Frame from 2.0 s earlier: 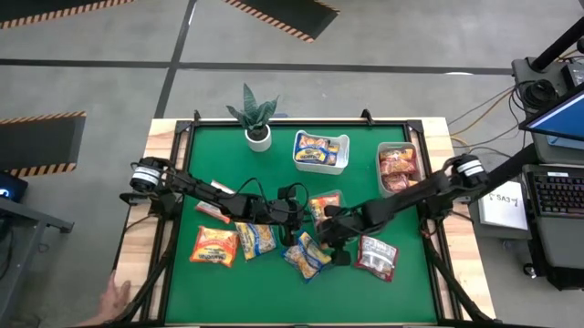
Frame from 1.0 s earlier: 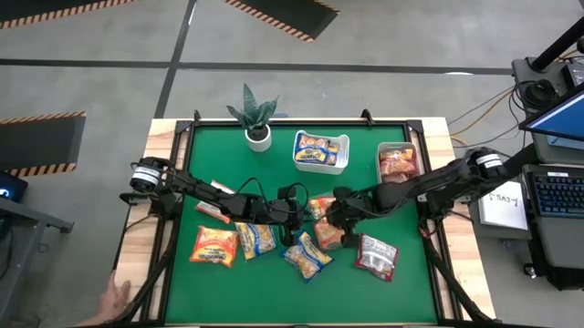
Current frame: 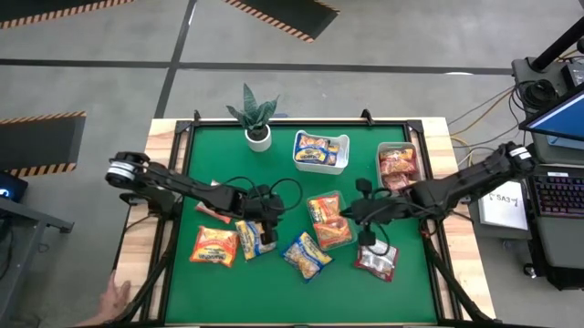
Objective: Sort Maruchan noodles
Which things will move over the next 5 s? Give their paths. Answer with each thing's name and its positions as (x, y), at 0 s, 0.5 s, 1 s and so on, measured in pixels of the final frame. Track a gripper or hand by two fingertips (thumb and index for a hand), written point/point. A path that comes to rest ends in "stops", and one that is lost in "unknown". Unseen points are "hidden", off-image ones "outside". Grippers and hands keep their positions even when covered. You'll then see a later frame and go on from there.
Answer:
blue noodle packet: (255, 238) (255, 238) (255, 238) (256, 234) (264, 232) (271, 230) (277, 228) (280, 227) (282, 227) (285, 213) (296, 184)
robot's left gripper: (280, 216)/(281, 220) (264, 217)/(265, 225) (257, 214)/(259, 225) (259, 219)/(260, 224) (268, 221)/(268, 221) (275, 220)/(275, 220) (278, 219)/(278, 219) (283, 223)/(283, 223) (284, 220)/(284, 220) (281, 205)/(282, 214) (268, 184)/(272, 194)
robot's right gripper: (340, 214)/(340, 214) (339, 214)/(339, 214) (338, 215)/(338, 215) (338, 215)/(338, 215) (328, 215)/(328, 215) (302, 222)/(303, 215) (286, 227)/(288, 213) (279, 224)/(281, 210) (279, 225)/(280, 211) (280, 220)/(280, 219) (310, 159)/(311, 158)

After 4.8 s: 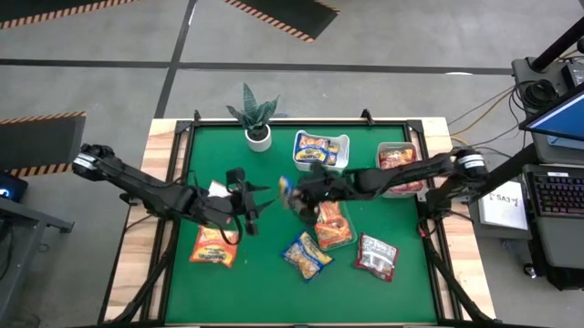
blue noodle packet: (288, 193) (309, 170) (329, 148) (335, 141) (337, 142) (339, 143) (338, 149) stops
robot's left gripper: (272, 190)/(274, 200) (264, 180)/(269, 189) (262, 181)/(267, 190) (262, 181)/(267, 190) (263, 183)/(268, 191) (268, 196)/(273, 204) (274, 197)/(280, 205) (275, 197)/(280, 205) (259, 197)/(265, 204) (220, 205)/(230, 209) (223, 209)/(233, 215)
robot's right gripper: (292, 193)/(292, 192) (337, 134)/(338, 134) (342, 137)/(343, 137) (334, 144)/(337, 143) (330, 150)/(341, 144) (342, 151)/(354, 142) (339, 126)/(341, 125) (333, 139)/(333, 139) (339, 135)/(339, 134) (346, 149)/(346, 149) (347, 152)/(347, 152)

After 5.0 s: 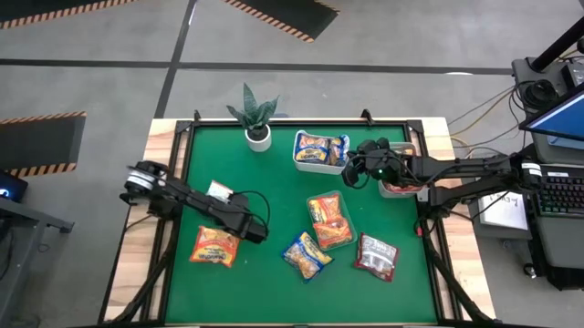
orange and white noodle packet: (222, 200) (236, 204) (248, 208) hidden hidden hidden hidden (304, 209) (328, 209) stops
hand on the left: outside outside outside outside outside outside outside outside (86, 323)/(88, 311) (112, 304)/(108, 295) (122, 290)/(113, 289)
robot's left gripper: (223, 209)/(233, 215) (229, 212)/(231, 214) (260, 215)/(260, 215) (273, 215)/(273, 215) (277, 215)/(277, 215) (278, 216)/(278, 216) (269, 207)/(271, 212) (263, 202)/(266, 208) (268, 214)/(272, 219) stops
robot's right gripper: (347, 152)/(347, 152) (344, 158)/(344, 158) (329, 180)/(329, 179) (305, 212)/(305, 200) (284, 227)/(282, 210) (280, 222)/(280, 217) (281, 219)/(281, 216) (308, 208)/(308, 205) (335, 205)/(335, 203) stops

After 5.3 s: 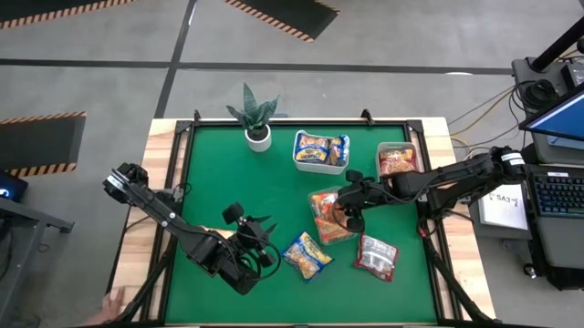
orange and white noodle packet: (330, 209) (331, 209) (330, 208) (329, 208) (330, 207) (340, 202) (340, 203) (338, 205) (336, 208) (332, 214) (330, 215)
robot's left gripper: (272, 216)/(276, 222) (272, 216)/(276, 222) (272, 216)/(276, 222) (272, 216)/(276, 222) (290, 220)/(294, 226) (317, 215)/(318, 219) (320, 214)/(324, 224) (322, 222)/(325, 229) (328, 234)/(328, 235) (314, 222)/(314, 222) (315, 200)/(315, 200)
robot's right gripper: (335, 207)/(335, 201) (335, 209)/(335, 199) (334, 207)/(334, 197) (331, 203)/(331, 203) (333, 201)/(333, 201) (343, 194)/(343, 194) (351, 195)/(351, 195) (346, 194)/(346, 194) (338, 198)/(338, 198) (327, 214)/(327, 214) (327, 212)/(327, 212)

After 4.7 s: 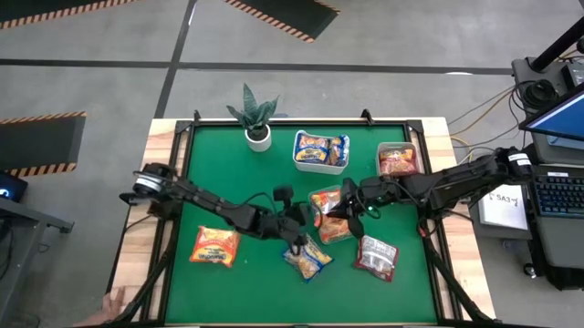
blue noodle packet: (307, 256) (307, 256) (307, 256) (307, 256) (307, 256) (306, 257) (304, 258) (294, 260) (288, 261) stops
orange noodle packet: (335, 225) (335, 225) (335, 225) (335, 225) (334, 228) (333, 236) (332, 240) (325, 243) (320, 242) stops
orange noodle packet: (328, 204) (328, 204) (328, 204) (328, 204) (326, 207) (323, 215) (322, 219) stops
orange and white noodle packet: (330, 216) (329, 214) (330, 212) (330, 207) (325, 208) (322, 214) (322, 220) (321, 224) (319, 225) stops
clear plastic container: (333, 215) (333, 215) (333, 215) (334, 215) (332, 218) (329, 226) (328, 230) (324, 232) stops
hand on the left: (123, 289)/(113, 289) (123, 289)/(113, 289) (123, 289)/(113, 289) (123, 289)/(113, 289) (123, 288)/(113, 289) (52, 294)/(48, 288) (20, 306)/(23, 293) (31, 299)/(34, 289) outside (36, 213)/(42, 200) (43, 215)/(55, 205)
robot's left gripper: (311, 208)/(311, 208) (314, 199)/(314, 199) (314, 199)/(314, 199) (312, 199)/(312, 199) (313, 198)/(313, 198) (316, 201)/(316, 201) (317, 213)/(317, 213) (315, 206)/(315, 206) (317, 199)/(317, 199) (320, 205)/(320, 205) (315, 228)/(315, 228)
robot's right gripper: (327, 214)/(327, 214) (327, 209)/(327, 209) (330, 209)/(331, 206) (332, 194)/(333, 186) (330, 202)/(330, 202) (327, 215)/(327, 215) (327, 214)/(327, 214) (330, 226)/(330, 226) (326, 232)/(326, 232) (326, 223)/(326, 223) (329, 220)/(329, 220)

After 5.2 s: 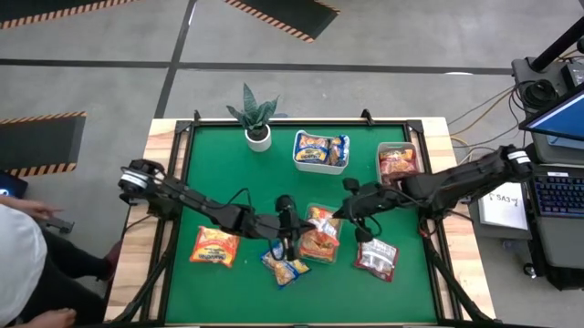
orange and yellow noodle packet: (214, 246) (214, 246) (214, 246) (214, 246) (214, 243) (242, 228) (269, 216) (298, 222) (312, 227) stops
hand on the left: (47, 217)/(63, 209) (59, 218)/(75, 209) (56, 221)/(71, 212) (54, 220)/(69, 211) (55, 219)/(71, 210) (34, 201)/(44, 194) outside (72, 128)/(82, 114) outside outside outside
hand on the right: (70, 310)/(76, 314) (70, 320)/(76, 324) (75, 316)/(81, 320) (74, 314)/(81, 319) (72, 313)/(78, 318) (76, 273)/(81, 280) (82, 251)/(86, 259) (107, 227)/(111, 235) (125, 183)/(128, 192) (129, 137)/(131, 147) (132, 99)/(133, 110)
robot's left gripper: (315, 227)/(315, 227) (264, 234)/(264, 234) (223, 248)/(225, 249) (223, 239)/(232, 245) (226, 239)/(231, 243) (252, 227)/(252, 227) (274, 216)/(274, 216) (296, 228)/(296, 228) (301, 227)/(301, 227) (303, 222)/(303, 222) (306, 221)/(306, 221)
robot's right gripper: (333, 217)/(333, 217) (345, 217)/(345, 217) (345, 215)/(345, 215) (345, 215)/(345, 215) (345, 215)/(345, 215) (342, 216)/(342, 216) (330, 212)/(330, 212) (315, 218)/(313, 206) (314, 231)/(307, 216) (322, 232)/(316, 216) (310, 230)/(306, 216)

